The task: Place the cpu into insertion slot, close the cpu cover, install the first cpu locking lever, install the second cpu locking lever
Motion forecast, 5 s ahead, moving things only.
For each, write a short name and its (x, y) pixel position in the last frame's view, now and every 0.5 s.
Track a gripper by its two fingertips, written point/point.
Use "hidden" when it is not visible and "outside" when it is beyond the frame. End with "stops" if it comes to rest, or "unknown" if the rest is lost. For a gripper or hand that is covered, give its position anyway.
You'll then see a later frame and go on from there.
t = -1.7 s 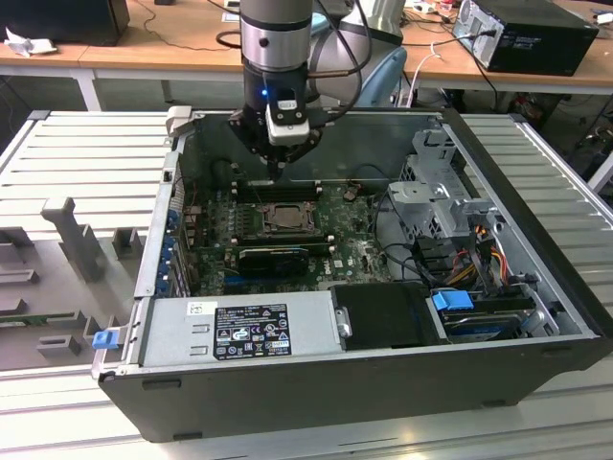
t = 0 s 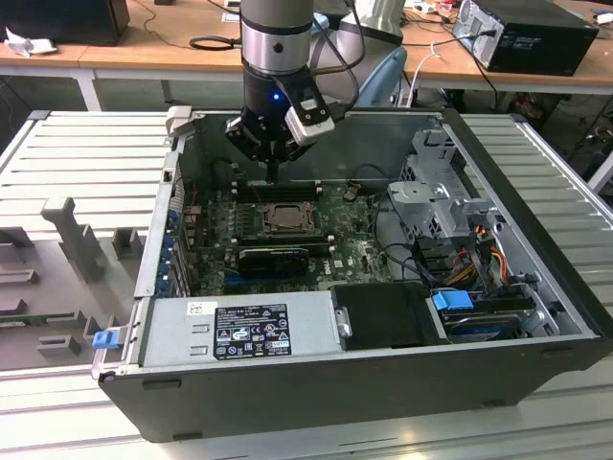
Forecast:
gripper: (272, 183)/(272, 183) (272, 183)/(271, 183) (271, 184)/(271, 184) (270, 185)/(270, 186) (271, 188)/(271, 188) (270, 189)/(270, 189) (260, 189)/(259, 189) (242, 190)/(242, 190) (238, 187)/(237, 187) stops

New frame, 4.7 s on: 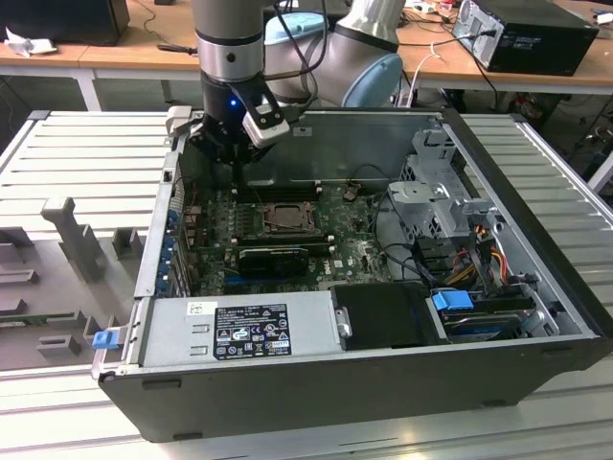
metal cpu locking lever: (257, 194) (257, 193) (259, 192) (262, 192) (270, 193) (278, 194) stops
gripper: (238, 184)/(238, 184) (244, 184)/(243, 184) (249, 184)/(248, 184) (252, 184)/(252, 184) (257, 184)/(256, 184) (261, 183)/(261, 183) (265, 183)/(264, 183) (269, 183)/(269, 183) (273, 183)/(272, 183) (279, 184)/(278, 184) (282, 183)/(281, 183)

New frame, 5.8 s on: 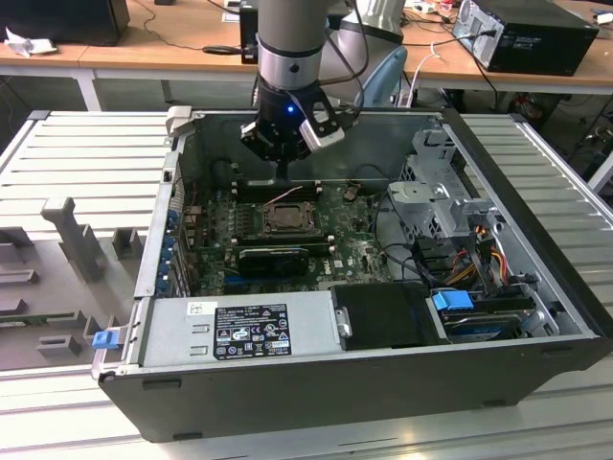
gripper: (282, 179)/(281, 179) (282, 181)/(281, 182) (282, 183)/(281, 183) (282, 184)/(282, 184) (284, 185)/(284, 185) (285, 185)/(285, 185) (285, 185)/(285, 185) (286, 186)/(286, 186) (287, 186)/(287, 186) stops

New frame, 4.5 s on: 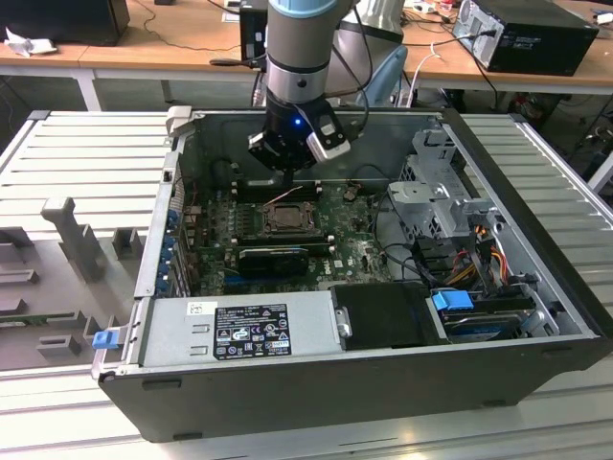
gripper: (288, 187)/(287, 187) (291, 189)/(290, 189) (293, 192)/(292, 192) (294, 195)/(294, 195) (296, 198)/(295, 198) (296, 201)/(296, 201) (297, 203)/(296, 203) (297, 205)/(296, 205) (297, 203)/(296, 203) (297, 196)/(297, 196) (297, 197)/(297, 197)

